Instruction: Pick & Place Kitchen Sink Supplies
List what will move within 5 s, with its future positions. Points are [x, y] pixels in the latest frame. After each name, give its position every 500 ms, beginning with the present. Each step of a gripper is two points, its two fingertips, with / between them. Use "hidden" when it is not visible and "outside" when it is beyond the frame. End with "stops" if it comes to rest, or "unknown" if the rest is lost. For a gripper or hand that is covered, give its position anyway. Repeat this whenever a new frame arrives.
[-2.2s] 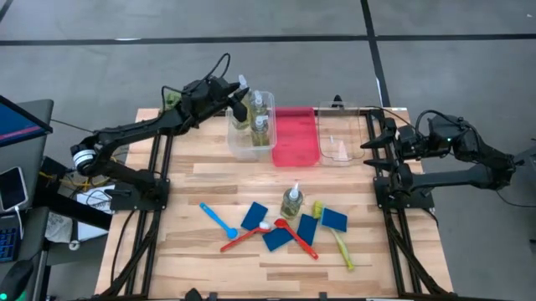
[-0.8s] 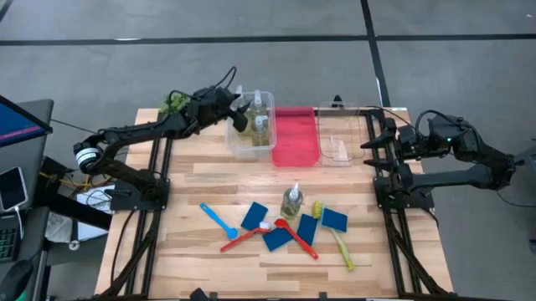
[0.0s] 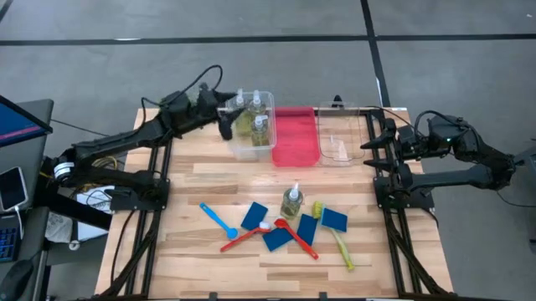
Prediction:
left gripper: [237, 94]/[245, 108] [264, 144]/[263, 161] [283, 167]/[283, 184] [289, 178]/[289, 195] [291, 182]/[290, 198] [294, 183]/[294, 199] [300, 184]/[299, 200] [304, 185]/[303, 200] [304, 186]/[304, 198] [304, 186]/[305, 196] [299, 179]/[299, 188]

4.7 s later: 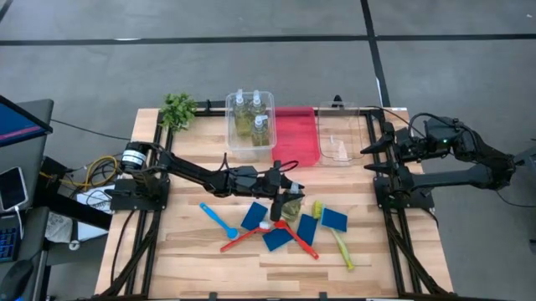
clear soap bottle: [291, 204] [287, 191] [272, 179] [262, 159] [237, 137] [237, 120] [242, 115] [244, 118] [244, 121] [244, 130] [243, 131]
left gripper: [304, 186]/[305, 196] [295, 174]/[295, 183] [276, 160]/[277, 170] [268, 144]/[270, 154] [239, 117]/[243, 125] [236, 95]/[242, 102] [244, 90]/[250, 96] [251, 93]/[256, 99] [251, 98]/[257, 104] [248, 109]/[254, 115] [241, 112]/[251, 120]
right gripper: [359, 152]/[363, 167] [359, 152]/[363, 167] [359, 152]/[363, 167] [359, 151]/[363, 165] [351, 139]/[352, 154] [326, 141]/[325, 156] [314, 144]/[312, 159] [309, 151]/[308, 165] stops

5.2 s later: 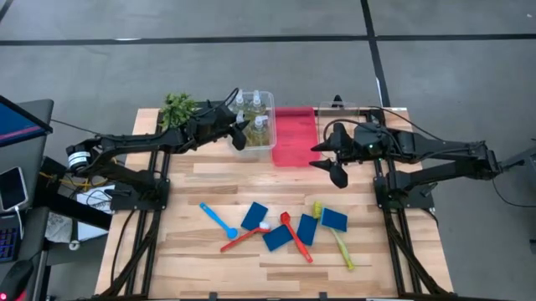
right gripper: [311, 149]/[309, 163] [314, 147]/[313, 161] [326, 141]/[326, 156] [371, 129]/[375, 146] [405, 124]/[410, 140] [413, 125]/[418, 140] [396, 125]/[400, 140] [354, 134]/[356, 149] [323, 144]/[322, 158] [313, 149]/[311, 163] [310, 150]/[309, 163]

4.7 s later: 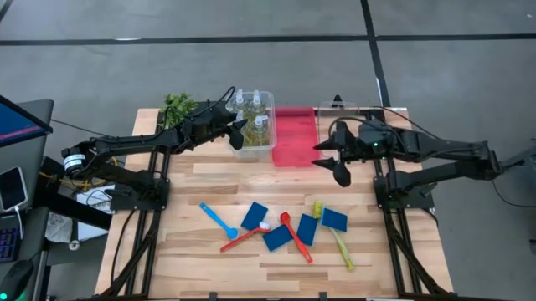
left gripper: [238, 114]/[248, 120] [238, 114]/[248, 120] [238, 114]/[248, 120] [238, 114]/[248, 120] [238, 114]/[248, 120] [238, 114]/[248, 120] [240, 118]/[248, 125] [233, 110]/[242, 120] [226, 102]/[235, 115] [244, 138]/[249, 151] [257, 171]/[261, 185]
right gripper: [312, 148]/[311, 161] [308, 151]/[307, 165] [333, 145]/[332, 159] [395, 130]/[399, 146] [399, 134]/[400, 149] [397, 129]/[400, 143] [409, 122]/[412, 135] [397, 127]/[399, 142] [384, 131]/[386, 148] [357, 146]/[358, 160] [349, 165]/[351, 178]

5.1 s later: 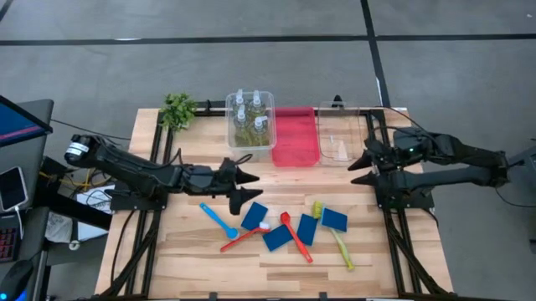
left gripper: [260, 178]/[263, 191] [260, 183]/[262, 197] [260, 187]/[261, 201] stops
right gripper: [348, 169]/[350, 181] [338, 190]/[342, 203] [331, 205]/[336, 219] [329, 210]/[333, 225] [327, 212]/[331, 228] [327, 213]/[331, 229] [325, 215]/[328, 230] [323, 216]/[325, 232] stops

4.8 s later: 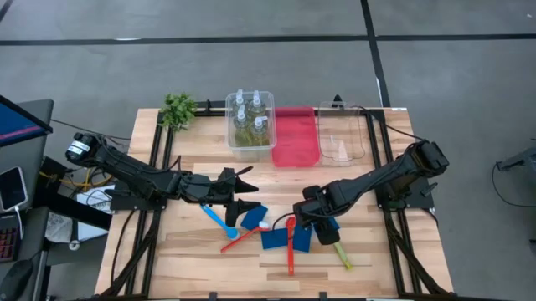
blue sponge: [326, 224] [326, 225] [327, 226] [327, 227] [325, 229] [321, 222] [318, 193] [316, 157] [313, 124] [303, 117] [301, 125]
left gripper: [260, 189]/[261, 203] [260, 189]/[261, 203] [260, 189]/[261, 203] [260, 189]/[261, 203] [260, 189]/[261, 203] [260, 190]/[261, 204] [251, 171]/[254, 186] [241, 149]/[246, 165] [236, 132]/[244, 146] [229, 116]/[240, 129] [215, 96]/[229, 107]
right gripper: [319, 216]/[327, 230] [320, 217]/[327, 230] [321, 219]/[327, 230] [322, 221]/[327, 231] [321, 223]/[325, 233] [317, 217]/[321, 227] [314, 187]/[318, 197] [312, 151]/[316, 161] [310, 118]/[314, 127] [301, 111]/[307, 120] [296, 118]/[301, 127]

